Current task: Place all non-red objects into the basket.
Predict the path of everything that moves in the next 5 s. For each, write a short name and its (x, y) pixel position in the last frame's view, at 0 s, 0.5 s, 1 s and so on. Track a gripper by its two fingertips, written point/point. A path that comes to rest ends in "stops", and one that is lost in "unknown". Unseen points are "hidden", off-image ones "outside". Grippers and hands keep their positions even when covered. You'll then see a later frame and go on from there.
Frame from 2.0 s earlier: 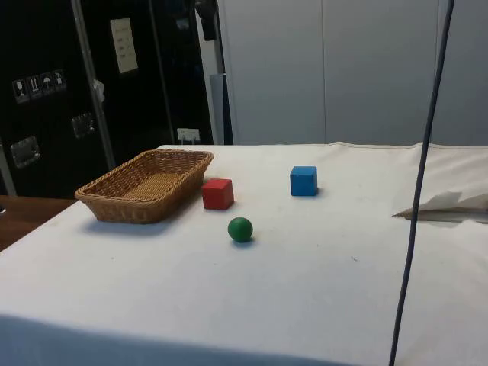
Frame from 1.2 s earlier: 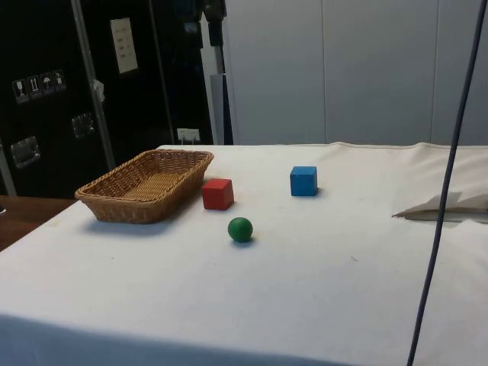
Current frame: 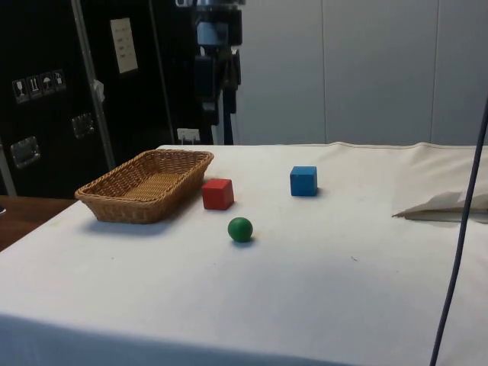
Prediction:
green ball: (240, 230) (240, 230) (240, 230) (240, 230) (240, 230) (240, 230) (241, 230) (241, 220) (236, 197) (232, 166) (231, 138)
black two-finger gripper: (211, 124)/(230, 112) (220, 149)/(237, 134) (226, 175)/(243, 158) (229, 197)/(247, 177) (230, 214)/(249, 194) (230, 230)/(250, 209) (233, 238)/(249, 220) (234, 230)/(246, 216) (228, 209)/(240, 193) (224, 177)/(237, 163) (223, 148)/(236, 136)

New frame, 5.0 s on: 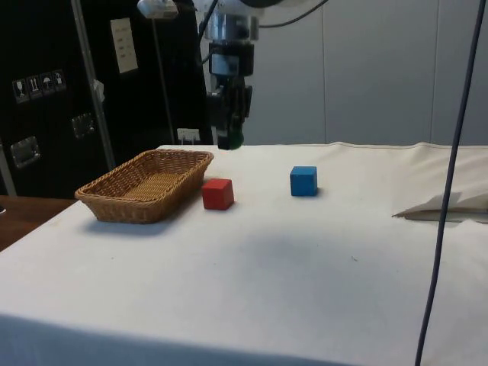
green ball: (231, 138) (212, 129) (190, 130) (166, 140) (146, 156) (132, 180) (128, 195) stops
black two-finger gripper: (223, 148)/(236, 136) (204, 139)/(218, 126) (182, 141)/(196, 127) (159, 150)/(173, 138) (138, 167)/(152, 154) (124, 188)/(140, 177) (118, 193)/(141, 183) (119, 179)/(146, 167) (119, 165)/(151, 151) (131, 140)/(165, 127) (149, 111)/(180, 101)

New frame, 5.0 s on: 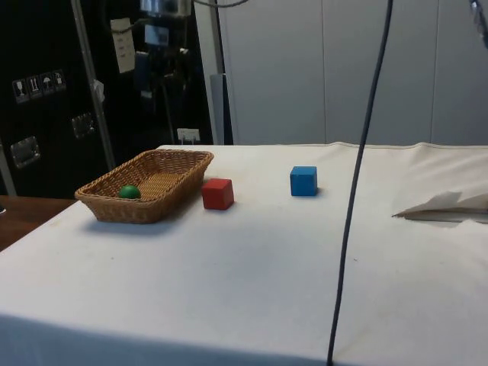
black two-finger gripper: (149, 111)/(180, 101) (172, 97)/(198, 87) (197, 102)/(219, 92) (224, 117)/(240, 106) (248, 123)/(259, 113) (273, 133)/(281, 123) (294, 144)/(300, 133) (299, 161)/(307, 147) (297, 165)/(307, 154) (299, 174)/(307, 162) (301, 183)/(307, 169)

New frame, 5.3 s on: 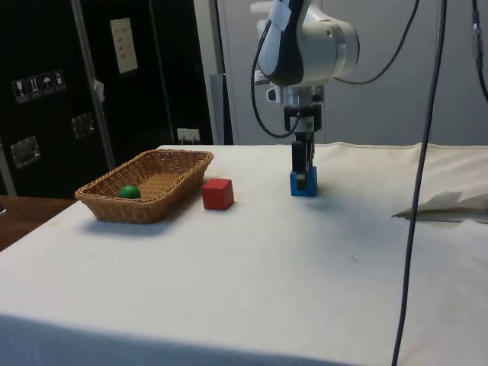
blue cube: (303, 181) (298, 173) (292, 165) (286, 157) (278, 147) (270, 137) (249, 122) (226, 106) (206, 102) (188, 122) (171, 143)
black two-finger gripper: (302, 188)/(307, 174) (295, 180)/(301, 167) (289, 172)/(295, 161) (282, 164)/(288, 154) (274, 154)/(280, 144) (267, 144)/(272, 134) (246, 129)/(251, 119) (223, 114)/(228, 104) (202, 110)/(209, 100) (184, 131)/(191, 120) (165, 151)/(174, 140)

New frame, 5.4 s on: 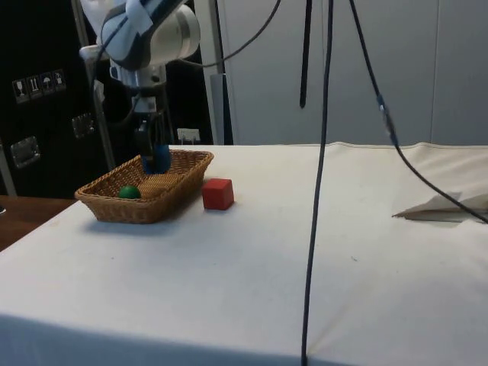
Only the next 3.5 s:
blue cube: (156, 159) (158, 178) stops
black two-finger gripper: (150, 168)/(160, 156) (152, 185)/(162, 173) (149, 187)/(162, 170) (146, 169)/(158, 155) (146, 146)/(156, 133) (154, 127)/(164, 115) (164, 111)/(175, 100) (176, 106)/(188, 95)

